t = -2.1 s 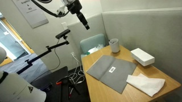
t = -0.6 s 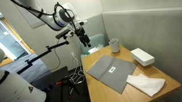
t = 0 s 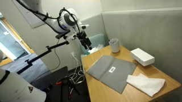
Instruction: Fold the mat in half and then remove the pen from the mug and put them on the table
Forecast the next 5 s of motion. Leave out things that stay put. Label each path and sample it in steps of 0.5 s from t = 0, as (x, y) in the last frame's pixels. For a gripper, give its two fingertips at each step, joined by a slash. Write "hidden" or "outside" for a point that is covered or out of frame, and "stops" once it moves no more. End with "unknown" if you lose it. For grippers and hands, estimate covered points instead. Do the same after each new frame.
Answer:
gray snowflake mat: (112, 72) (112, 72) (112, 72) (112, 72) (112, 72) (113, 72) (115, 75) (114, 74) (113, 73) (111, 73) (110, 73)
white paper towel: (146, 84) (146, 84) (146, 84) (146, 84) (146, 84) (146, 84) (149, 86) stops
gripper: (91, 49)/(87, 49) (92, 55)/(87, 54) (95, 59)/(91, 58) (98, 61)/(93, 60) (99, 61)/(96, 61) (101, 62)/(97, 61) (100, 62)/(99, 62) (99, 61)/(99, 61) (96, 57)/(96, 57) (95, 57)/(95, 57) (96, 56)/(96, 56)

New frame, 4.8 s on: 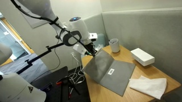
gray snowflake mat: (109, 72) (112, 74) (112, 75) (114, 78) (112, 76) (107, 76) (107, 78) (109, 81) (111, 83) (113, 84) (113, 83)
white paper towel: (150, 86) (150, 88) (150, 88) (153, 89) stops
gripper: (94, 56)/(94, 56) (98, 55)/(98, 55) (99, 55)/(99, 55) (101, 58)/(100, 58) (99, 56)/(99, 55) (99, 53)/(99, 53) (102, 57)/(102, 57) (107, 63)/(106, 63) (110, 68)/(109, 67) (114, 73)/(107, 65) (116, 68)/(105, 59)

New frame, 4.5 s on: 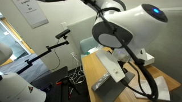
gripper: (114, 73)/(107, 65) (116, 69)/(105, 59) (118, 57)/(107, 52) (115, 46)/(105, 45) (113, 40)/(104, 41) (114, 41)/(105, 42) (113, 40)/(105, 41) (117, 40)/(108, 41) (117, 41)/(110, 42) (114, 42)/(112, 42) (114, 42)/(113, 42)

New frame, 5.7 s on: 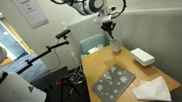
black pen: (113, 39) (109, 37) (110, 39) (111, 45) (110, 55) (109, 62) (108, 65) stops
gripper: (111, 34)/(110, 34) (105, 31)/(104, 31) (104, 34)/(103, 35) (106, 40)/(105, 40) (103, 51)/(103, 50) (104, 58)/(103, 58) (106, 58)/(102, 57) (107, 51)/(100, 49) (109, 38)/(102, 35) (111, 35)/(105, 31) (111, 36)/(107, 31)

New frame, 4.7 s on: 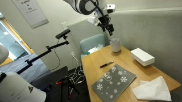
gripper: (111, 35)/(105, 31) (111, 37)/(108, 31) (108, 39)/(108, 33) (108, 40)/(109, 34) (109, 40)/(110, 35) (112, 41)/(113, 36) (111, 40)/(111, 38) (111, 41)/(111, 39) (113, 42)/(113, 39) (113, 43)/(114, 40) (112, 44)/(113, 42)

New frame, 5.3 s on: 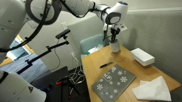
clear pen with dark grip: (113, 45) (113, 45) (111, 39) (109, 34) (105, 33) (103, 37) (101, 41) (102, 42) (103, 45) (105, 50) (106, 55)
gripper: (112, 44)/(112, 42) (112, 43)/(112, 43) (112, 38)/(112, 38) (108, 31)/(108, 31) (103, 31)/(103, 31) (100, 35)/(100, 34) (97, 39)/(97, 38) (98, 40)/(98, 40) (97, 44)/(97, 43) (96, 50)/(97, 50) (100, 54)/(100, 54)

